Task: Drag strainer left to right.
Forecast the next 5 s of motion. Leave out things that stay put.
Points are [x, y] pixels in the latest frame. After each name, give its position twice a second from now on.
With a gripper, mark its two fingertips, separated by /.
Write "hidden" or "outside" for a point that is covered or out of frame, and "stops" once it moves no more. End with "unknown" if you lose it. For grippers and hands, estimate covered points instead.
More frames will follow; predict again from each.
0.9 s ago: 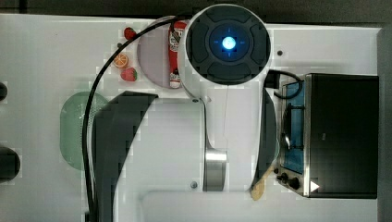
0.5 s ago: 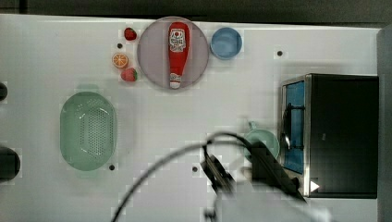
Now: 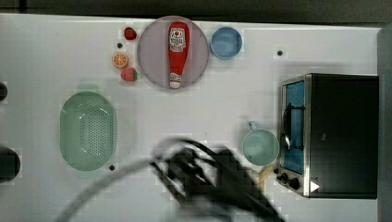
green oval strainer: [88, 131] [88, 131] [88, 131] [88, 131] [89, 129] [92, 128] [99, 130] [116, 131] [140, 130] [168, 127] [199, 126]
gripper: [221, 202]/[188, 159] [112, 160]/[91, 133] [72, 160]/[60, 130] [81, 145]/[79, 117] [104, 151]/[103, 127] [109, 141]/[109, 117] [114, 141]/[113, 116] [134, 143]/[135, 119] [154, 146]/[157, 122] [185, 141]/[187, 116] [217, 139]/[219, 114]

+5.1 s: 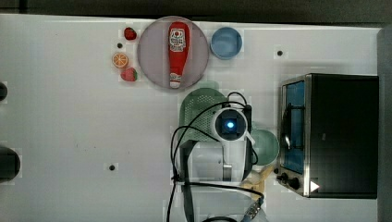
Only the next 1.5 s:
green oval strainer: [206, 127] [213, 129] [215, 129] hidden
gripper: [223, 139]/[225, 114] [226, 142]/[227, 119] [226, 145]/[222, 120] [216, 142]/[203, 110]

